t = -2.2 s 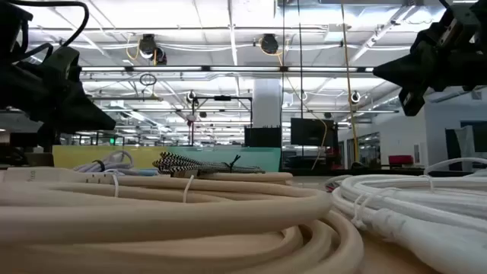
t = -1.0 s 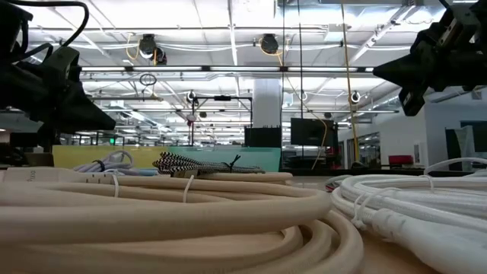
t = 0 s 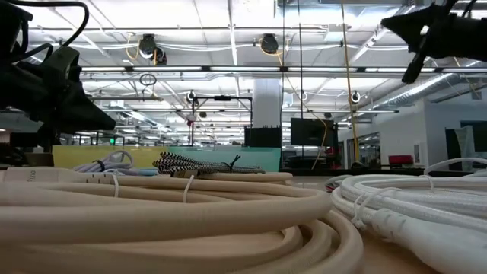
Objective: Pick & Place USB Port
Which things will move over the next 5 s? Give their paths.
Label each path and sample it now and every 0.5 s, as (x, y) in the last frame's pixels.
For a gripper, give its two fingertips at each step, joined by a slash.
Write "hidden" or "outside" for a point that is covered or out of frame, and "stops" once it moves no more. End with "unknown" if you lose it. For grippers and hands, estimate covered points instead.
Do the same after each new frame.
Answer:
small white cable bundle: hidden hidden hidden hidden hidden hidden hidden hidden hidden (130, 97) (213, 100)
robot's left gripper: (117, 124)/(118, 123) (118, 123)/(119, 122) (121, 95)/(122, 94) outside (132, 40)/(132, 38) (4, 85)/(4, 84) outside (12, 159)/(10, 158) (10, 192)/(9, 194) (159, 86)/(160, 85) (220, 107)/(221, 106)
robot's right gripper: (380, 24)/(380, 24) (397, 23)/(397, 23) (406, 50)/(406, 50) (405, 50)/(405, 50) (402, 45)/(402, 45) (398, 38)/(398, 38) (393, 44)/(393, 44) (393, 45)/(393, 45) (392, 44)/(392, 44) (385, 45)/(385, 45) (376, 49)/(376, 49)

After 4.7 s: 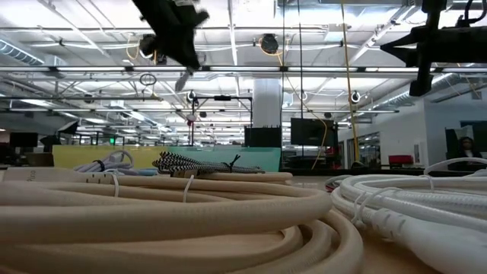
small white cable bundle: (190, 72) (228, 119) hidden hidden hidden hidden hidden hidden hidden hidden hidden
light blue coiled cable: (128, 174) (128, 174) (128, 174) (128, 174) (128, 174) (128, 174) (130, 171) (128, 117) (137, 120) (137, 140) hidden
white cable bundle with black tie: (103, 165) (103, 165) (103, 165) (103, 165) (104, 165) (104, 165) (100, 163) (65, 158) stops
robot's left gripper: (196, 72)/(197, 71) (236, 118)/(237, 117) (236, 129)/(239, 131) (206, 98)/(210, 92) (107, 127)/(114, 129) (118, 159)/(129, 161) (114, 187)/(119, 190) (108, 118)/(109, 118) (109, 104)/(110, 104) (117, 138)/(118, 138) (116, 148)/(122, 149)
robot's right gripper: (380, 48)/(380, 48) (375, 50)/(375, 50) (373, 48)/(373, 48) (373, 48)/(373, 48) (373, 49)/(373, 49) (372, 50)/(372, 50) (372, 48)/(372, 48) (372, 50)/(372, 50) (368, 55)/(368, 55) stops

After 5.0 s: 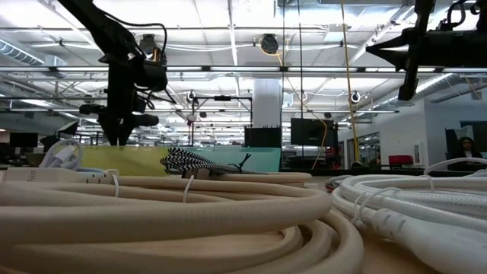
white cable bundle with black tie: (62, 158) (62, 158) (62, 158) (62, 158) (62, 158) (62, 158) (61, 167) (91, 90) (173, 83) (221, 122) (222, 129)
light blue coiled cable: (76, 176) (76, 176) (76, 176) (76, 176) (76, 176) (76, 176) (76, 176) (105, 172) stops
robot's left gripper: (116, 148)/(122, 149) (150, 96)/(157, 87) (84, 47)/(91, 26) outside (18, 115)/(42, 118) (19, 146)/(41, 154) (16, 196)/(27, 199) (91, 97)/(91, 97) (196, 71)/(196, 71) (220, 126)/(220, 126) (217, 132)/(217, 132)
robot's right gripper: (366, 52)/(366, 52) (367, 49)/(367, 49) (368, 47)/(368, 47) (367, 31)/(367, 31) (370, 20)/(370, 20) (377, 5)/(377, 5) (378, 5)/(378, 5) (377, 5)/(377, 5) (376, 7)/(376, 7) (375, 9)/(375, 9) (375, 10)/(375, 10)

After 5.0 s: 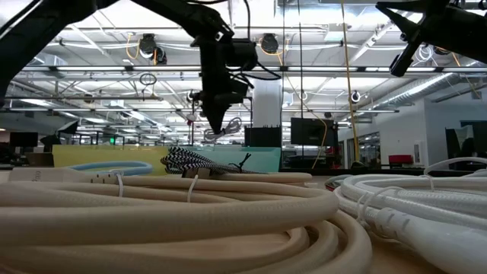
gray cable bundle: (348, 184) (348, 184) (348, 184) (348, 184) (348, 184) (340, 167) (326, 139) (205, 39) (180, 88) (227, 137) hidden
robot's left gripper: (217, 132)/(217, 132) (212, 122)/(215, 125) (232, 48)/(240, 40) outside outside outside outside outside outside outside outside
robot's right gripper: (375, 10)/(375, 10) (379, 4)/(377, 7) outside (357, 39)/(332, 51) (353, 119)/(328, 119) (378, 175)/(353, 171) (330, 139)/(328, 139) (212, 41)/(212, 42) (188, 90)/(189, 90) (235, 134)/(236, 133) (237, 136)/(241, 132)

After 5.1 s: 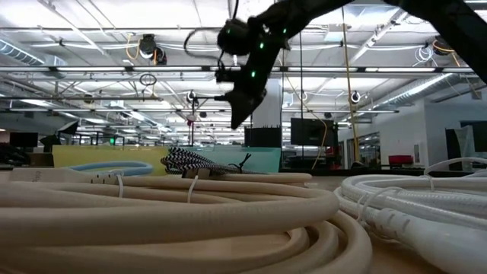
light blue coiled cable: (105, 172) (105, 172) (105, 172) (94, 176) (76, 135) (118, 67) (140, 93) (148, 132) (137, 140) (134, 148) hidden
robot's left gripper: outside outside (67, 139)/(87, 127) (52, 210)/(70, 210) (42, 155)/(44, 154) (103, 62)/(106, 62) (117, 88)/(120, 89) (124, 127)/(127, 128) (115, 136)/(117, 137) (109, 136)/(116, 139) (109, 128)/(116, 131)
robot's right gripper: (235, 126)/(240, 121) (254, 5)/(260, 14) outside outside outside outside outside outside outside outside outside

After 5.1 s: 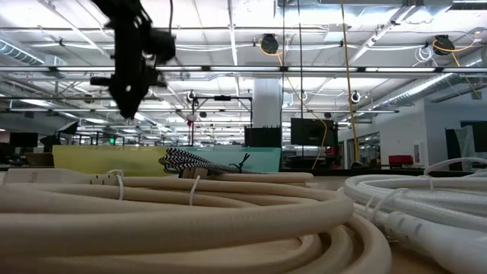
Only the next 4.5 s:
white coiled power cord: (431, 215) (431, 215) (431, 215) (431, 215) (432, 152) (406, 29) (392, 3) (377, 3) (346, 5) (303, 33)
robot's left gripper: (124, 121)/(129, 121) (186, 9)/(187, 6) outside outside outside (226, 18)/outside outside outside outside outside
robot's right gripper: outside outside/(395, 3) (437, 67)/(405, 93) (465, 163)/(421, 175) (435, 180)/(428, 181) (358, 1)/(356, 5) outside outside outside outside

